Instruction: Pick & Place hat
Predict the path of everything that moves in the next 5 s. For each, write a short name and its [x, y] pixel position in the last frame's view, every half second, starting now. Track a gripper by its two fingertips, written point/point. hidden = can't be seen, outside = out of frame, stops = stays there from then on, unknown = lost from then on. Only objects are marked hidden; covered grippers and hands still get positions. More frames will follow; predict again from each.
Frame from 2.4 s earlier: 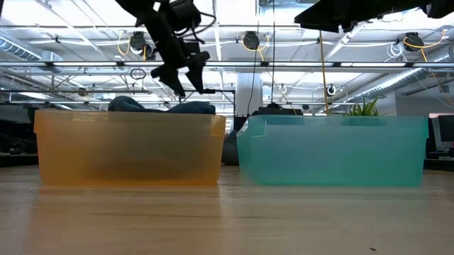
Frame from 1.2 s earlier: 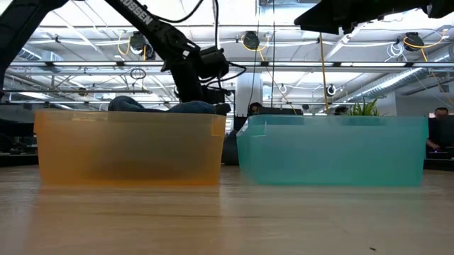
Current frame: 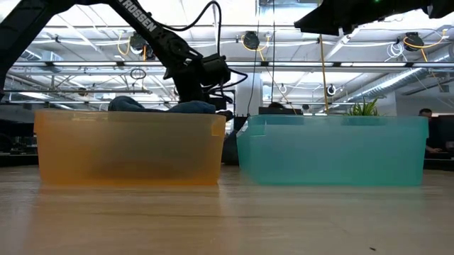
dark navy baseball cap: [211, 147] [210, 138] [207, 103] [207, 52] [205, 38] [193, 34] [175, 38] [162, 35] [153, 30] [142, 21] [128, 0]
robot's left gripper: [213, 149]/[214, 149] [220, 134]/[221, 134] [227, 74]/[228, 73] [221, 19]/[221, 18] [213, 6]/[213, 6] outside outside outside outside outside outside
robot's right gripper: [296, 25]/[302, 29] [296, 27]/[302, 29] [295, 25]/[302, 28] [296, 26]/[301, 27] [295, 25]/[302, 28] [297, 21]/[296, 26] [299, 27]/[297, 34] [301, 22]/[299, 34] [312, 20]/[308, 36] [293, 7]/[290, 23] outside/[259, 16]

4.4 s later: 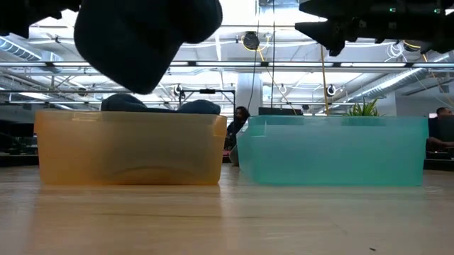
dark navy baseball cap: [145, 25] [131, 4] hidden hidden hidden hidden hidden hidden hidden hidden hidden
robot's right gripper: [299, 8]/[296, 25] outside/[266, 15] outside/[238, 9] outside outside outside outside outside outside outside outside

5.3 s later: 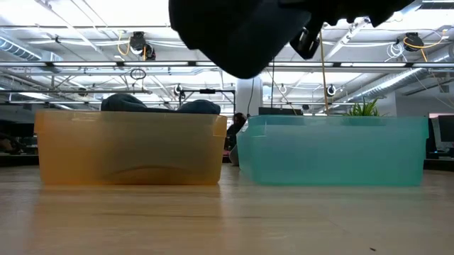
dark navy baseball cap: [236, 21] [238, 22] [238, 20] [237, 19] [236, 18] [235, 16] [212, 17] [175, 20] [139, 24] [127, 22] [131, 19]
robot's right gripper: [279, 6]/[279, 6] [284, 0]/[284, 0] [285, 1]/[285, 1] [285, 2]/[285, 2] [285, 2]/[285, 2] [285, 1]/[285, 1] outside outside outside/[256, 3] [258, 18]/[264, 25] [259, 19]/[266, 23]

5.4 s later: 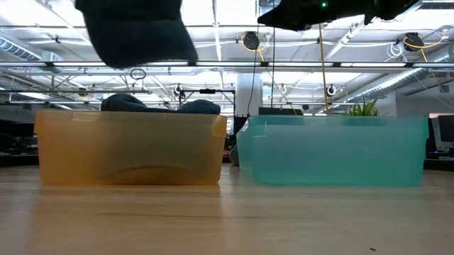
dark navy baseball cap: [135, 16] [133, 29] [133, 31] [133, 38] [130, 49] [132, 63] [140, 77] [147, 92] [150, 109] [152, 113] [152, 113]
robot's left gripper: outside outside outside outside outside outside outside [172, 55]/[172, 54] [174, 87]/[173, 87] [179, 98]/[178, 99] [173, 69]/[170, 62]
robot's right gripper: [259, 20]/[266, 22] [259, 20]/[266, 23] [259, 20]/[266, 23] [259, 20]/[266, 23] [259, 25]/[266, 28] [259, 25]/[266, 28] [259, 25]/[266, 28] [260, 35]/[266, 37] stops

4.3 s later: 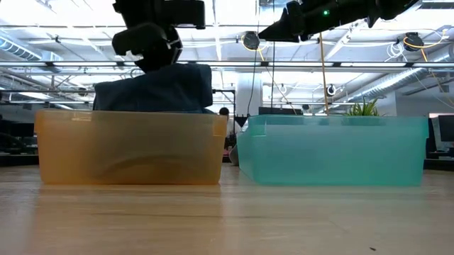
dark navy baseball cap: [152, 114] [152, 113] [152, 113] [150, 120] [148, 128] [145, 134] [138, 132] stops
dark blue baseball cap: [156, 143] [156, 143] [156, 143] [152, 145] [148, 147] [142, 148] [129, 149] stops
orange plastic bin: [130, 148] [130, 148] [130, 148] [125, 148] [121, 148] [113, 147] [96, 147] stops
robot's left gripper: [180, 98]/[180, 98] [176, 82]/[174, 83] [166, 66]/[156, 57] [187, 93]/[187, 93] [195, 128]/[195, 128] [189, 108]/[188, 108] [185, 63]/[180, 54] [171, 17]/outside outside [136, 14]/outside [133, 14]/outside
robot's right gripper: [260, 36]/[266, 38] [260, 35]/[266, 38] [260, 35]/[266, 38] [260, 38]/[267, 40] [264, 50]/[270, 51] [263, 44]/[269, 46] [263, 43]/[270, 46] [264, 50]/[267, 56] [274, 19]/[265, 31] [273, 22]/[278, 22] [267, 22]/[277, 25]

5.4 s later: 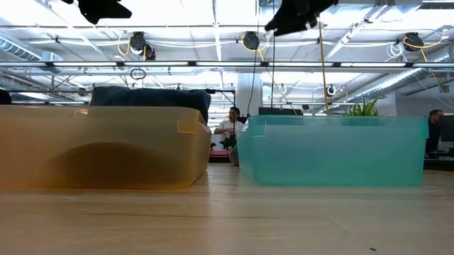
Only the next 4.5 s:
grey baseball cap: [268, 149] [268, 149] [268, 149] [268, 149] [268, 149] [268, 149] [269, 128] [271, 93] [271, 61] [277, 48]
robot's left gripper: [133, 15]/outside [134, 12]/outside [134, 12]/outside [134, 12]/outside [134, 12]/outside [134, 12]/outside [134, 12]/outside [134, 11]/outside [134, 11]/outside [137, 1]/outside
robot's right gripper: [267, 30]/[276, 35] [264, 79]/[274, 81] [262, 119]/[274, 121] [265, 139]/[275, 138] [277, 150]/[284, 148] [280, 149]/[281, 149] [280, 138]/[280, 138] [284, 84]/[284, 84] [287, 46]/[287, 46] [299, 40]/[299, 40]

